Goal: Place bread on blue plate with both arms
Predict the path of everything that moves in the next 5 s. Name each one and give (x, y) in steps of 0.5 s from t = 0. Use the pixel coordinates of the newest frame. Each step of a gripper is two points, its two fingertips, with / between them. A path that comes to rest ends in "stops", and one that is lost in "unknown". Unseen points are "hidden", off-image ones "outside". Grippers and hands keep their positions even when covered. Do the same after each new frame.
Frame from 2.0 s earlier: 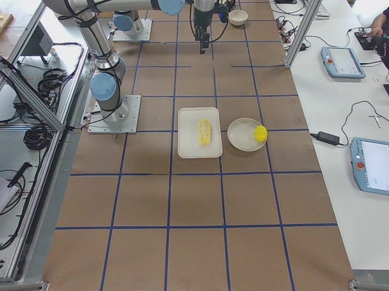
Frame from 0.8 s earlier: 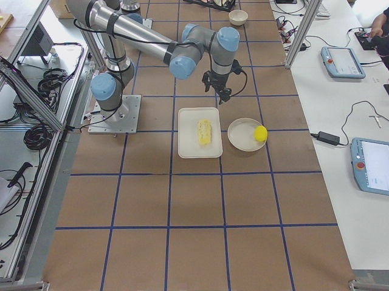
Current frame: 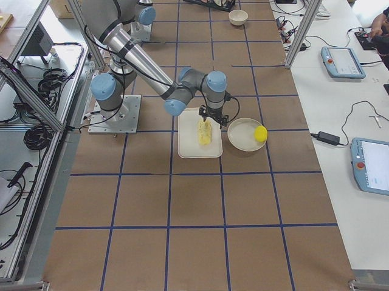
yellow bread: (204, 132) (203, 132) (204, 132) (205, 133) (209, 130) (217, 116) (225, 101) (225, 85) (223, 78) (219, 73) (217, 69)
robot's right gripper: (205, 121)/(220, 128) (200, 124)/(214, 130) (199, 124)/(212, 130) (204, 127)/(208, 129) (210, 124)/(211, 125) (219, 112)/(220, 112) (226, 95)/(227, 95) (226, 78)/(228, 79) (221, 65)/(223, 66) (219, 62)/(220, 63) (218, 62)/(219, 63)

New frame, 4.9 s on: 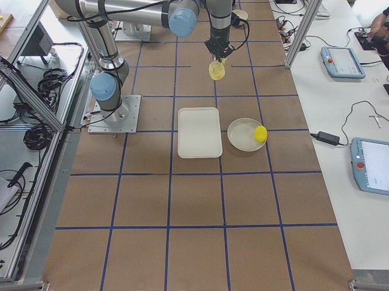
yellow bread: (217, 69) (217, 69) (217, 69) (215, 66) (212, 62) (210, 60) (210, 60) (210, 63) (211, 65) stops
robot's right gripper: (218, 62)/(219, 63) (217, 62)/(219, 63) (217, 62)/(218, 63) (217, 62)/(218, 63) (214, 57)/(215, 58) (211, 53)/(212, 54) (211, 54)/(213, 55) (212, 56)/(213, 57) (212, 58)/(214, 59) (213, 61)/(214, 62) (212, 61)/(214, 62)

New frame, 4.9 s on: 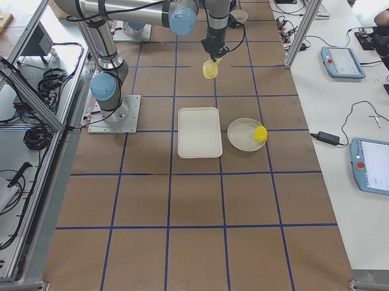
yellow bread: (211, 68) (211, 68) (210, 69) (211, 69) (211, 70) (212, 65) (214, 59) (220, 49) (222, 51) (222, 54) (219, 61)
blue plate: hidden hidden (219, 29) (220, 40) (222, 50) (221, 57) (218, 61) stops
robot's left gripper: outside (219, 4)/(219, 4) (223, 31)/(223, 31) (226, 43)/(226, 43) (220, 46)/(220, 46) (216, 50)/(217, 51) (217, 41)/(219, 46) (219, 24)/(221, 31) (216, 6)/(218, 13) outside/(219, 4) outside/(221, 5)
robot's right gripper: (212, 61)/(214, 62) (212, 62)/(214, 62) (212, 62)/(214, 63) (212, 64)/(214, 65) (213, 62)/(214, 63) (212, 54)/(214, 55) (216, 53)/(217, 54) (223, 43)/(224, 43) (223, 47)/(225, 47) (219, 53)/(220, 54) (218, 54)/(223, 57)

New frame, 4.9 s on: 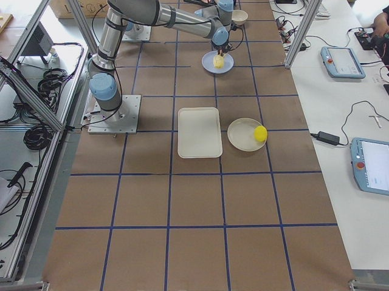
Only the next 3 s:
robot's right gripper: (218, 55)/(221, 56) (217, 51)/(228, 56) (222, 50)/(235, 55) (219, 55)/(233, 63) (211, 53)/(225, 64) (203, 45)/(217, 56) (202, 41)/(214, 51)

